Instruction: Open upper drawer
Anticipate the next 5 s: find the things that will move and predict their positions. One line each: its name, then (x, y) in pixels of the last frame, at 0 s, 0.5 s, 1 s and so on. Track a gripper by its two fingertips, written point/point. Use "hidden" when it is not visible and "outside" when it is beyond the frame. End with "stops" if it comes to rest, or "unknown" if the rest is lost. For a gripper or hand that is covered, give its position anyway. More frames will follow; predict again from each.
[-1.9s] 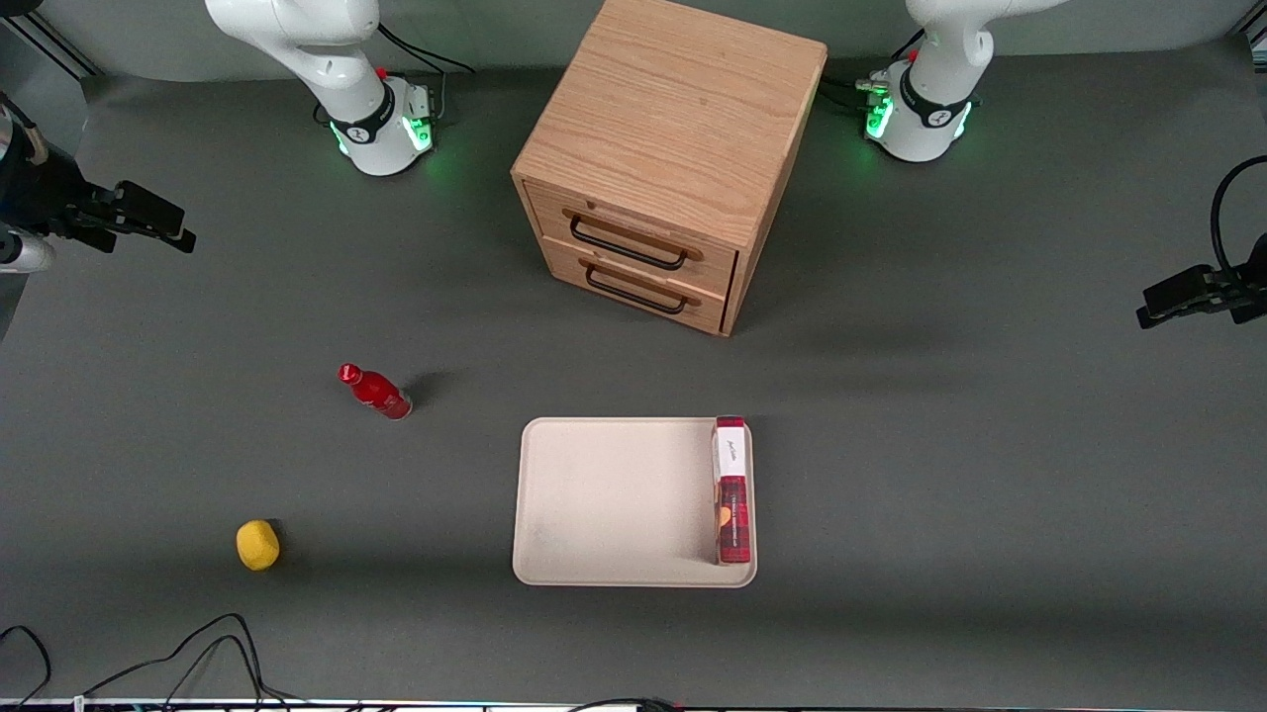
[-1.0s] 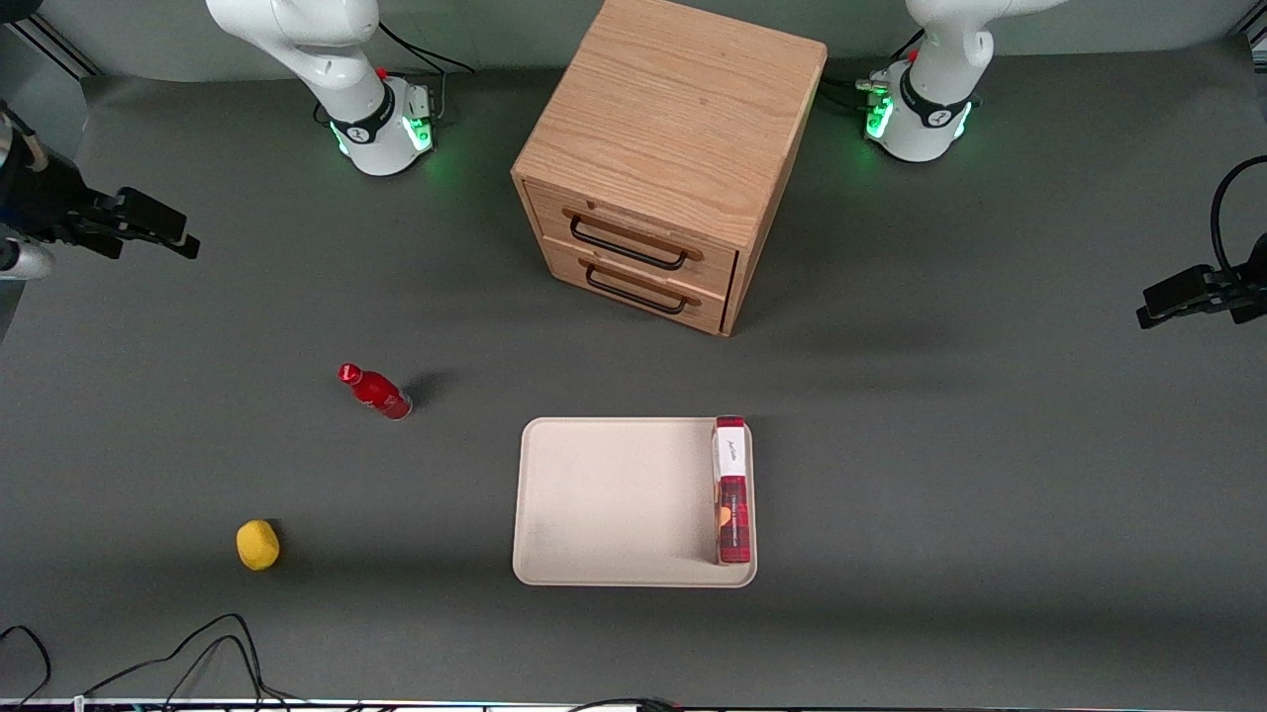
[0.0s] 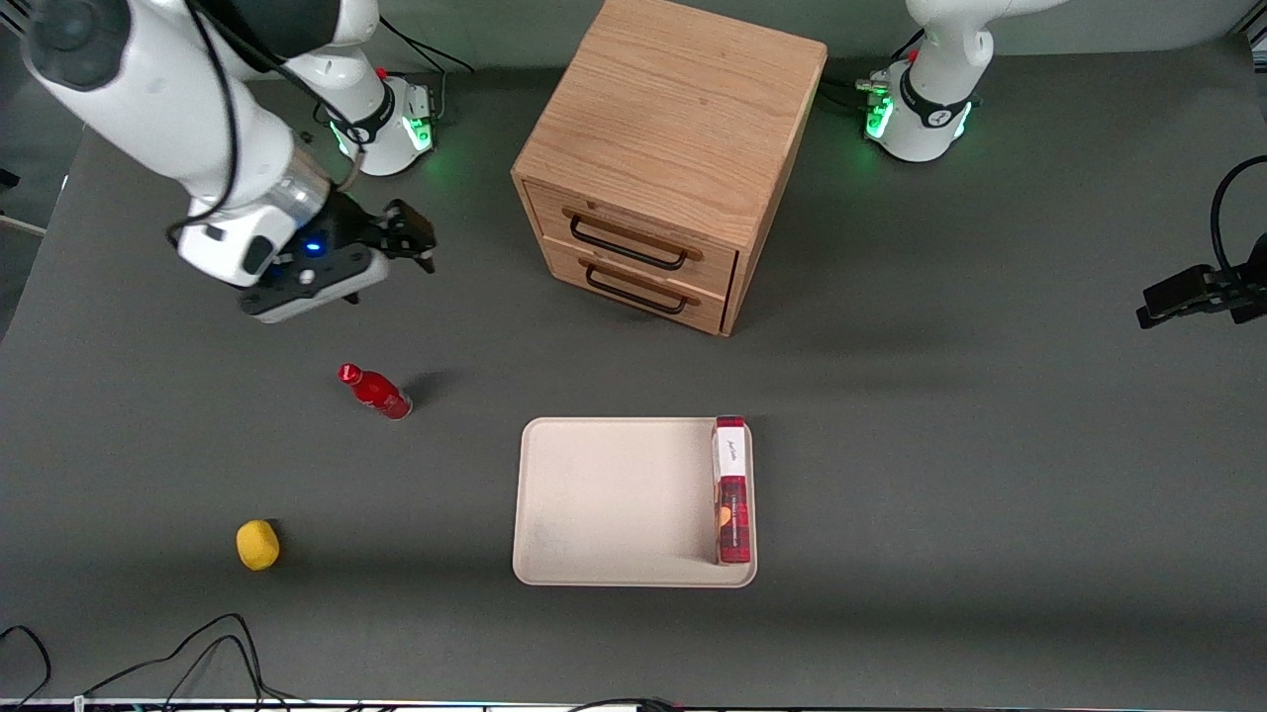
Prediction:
gripper: (357, 296)/(426, 268) (448, 302)/(507, 256) (516, 304)/(566, 252) (557, 302)/(602, 248) (586, 291)/(624, 237) (585, 292)/(621, 239) (585, 294)/(620, 241) (591, 299)/(625, 247) (599, 303)/(632, 251) (605, 310)/(636, 258) (602, 321)/(632, 269)

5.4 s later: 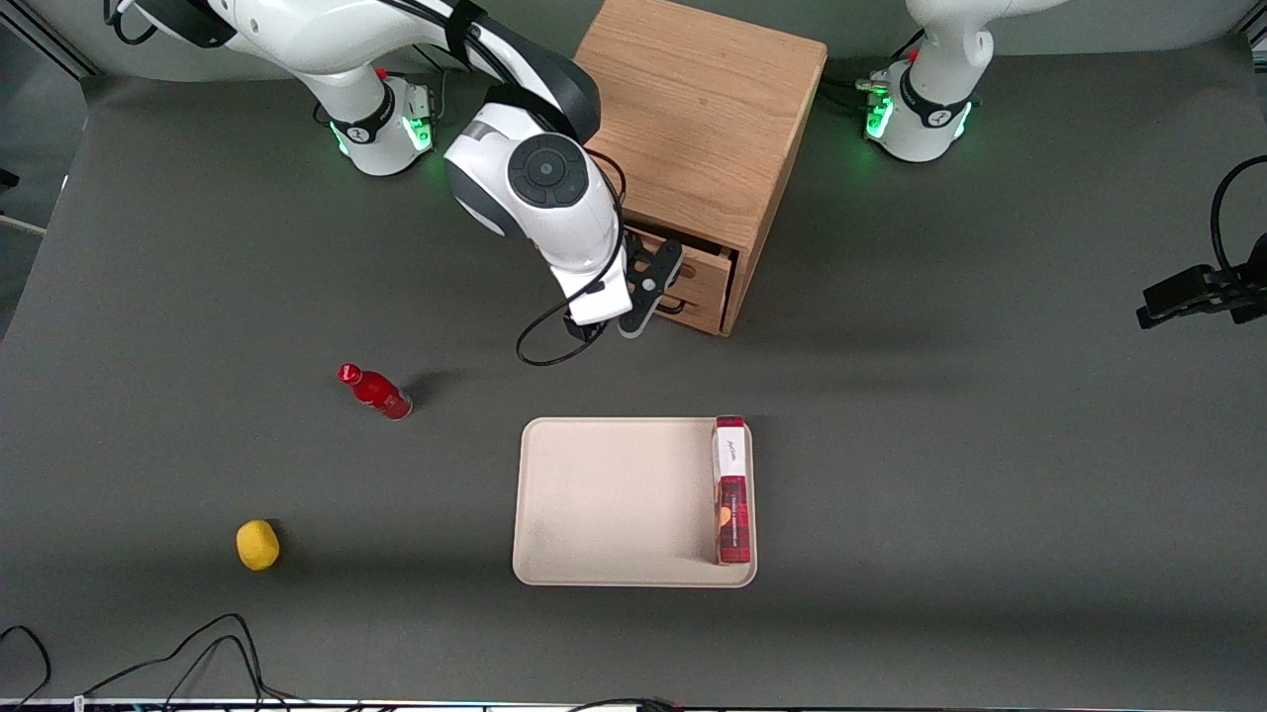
upper wooden drawer with black handle: (653, 178) (650, 186) (646, 197) (641, 208) (636, 219) (631, 232) (626, 244) (622, 256) (616, 269) (609, 285) (603, 298)
gripper: (598, 327)/(629, 276) (595, 334)/(625, 281) (584, 347)/(615, 294) (579, 351)/(611, 298) (573, 365)/(605, 312) (568, 379)/(602, 326) (556, 391)/(591, 339) (551, 402)/(587, 350) (542, 421)/(579, 368) (533, 436)/(571, 383) (525, 447)/(565, 394)

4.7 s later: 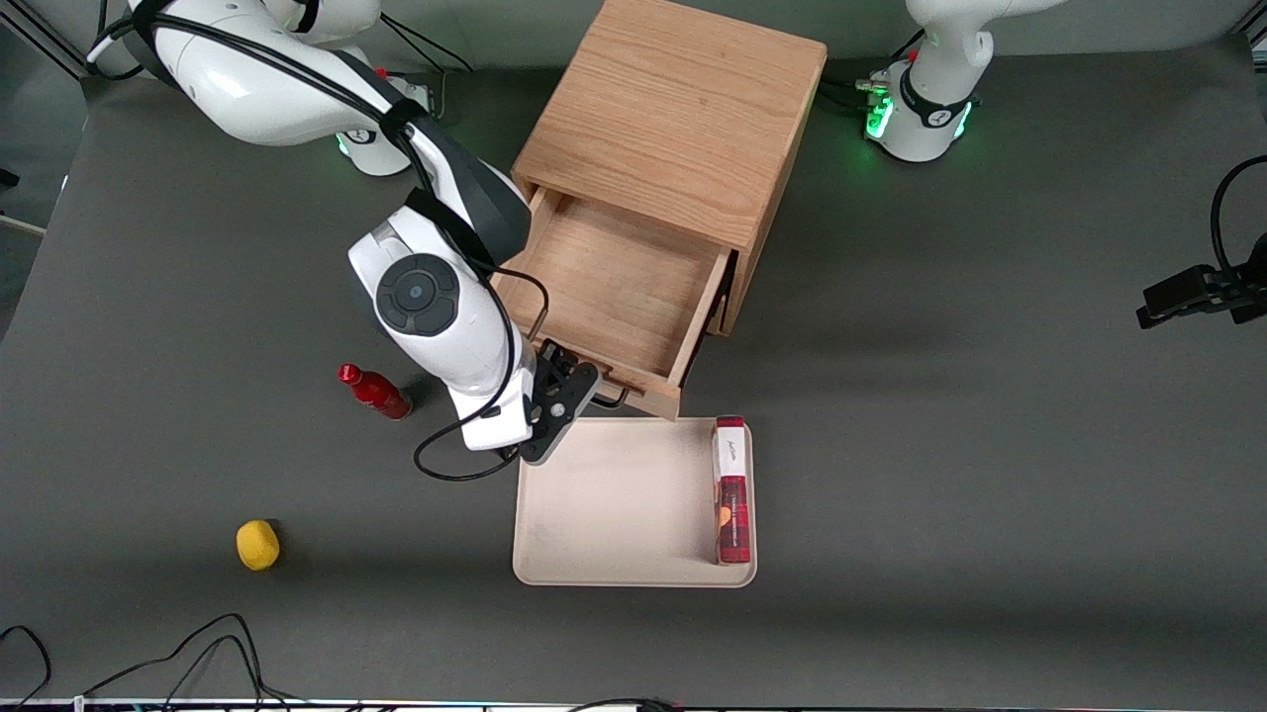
gripper: (527, 443)/(566, 390) (522, 452)/(562, 399) (519, 460)/(559, 406) (519, 457)/(560, 404) (524, 447)/(565, 394) (502, 435)/(545, 382) (403, 414)/(461, 366) (281, 351)/(354, 317) (173, 269)/(249, 272) (131, 265)/(201, 277) (99, 223)/(177, 227)

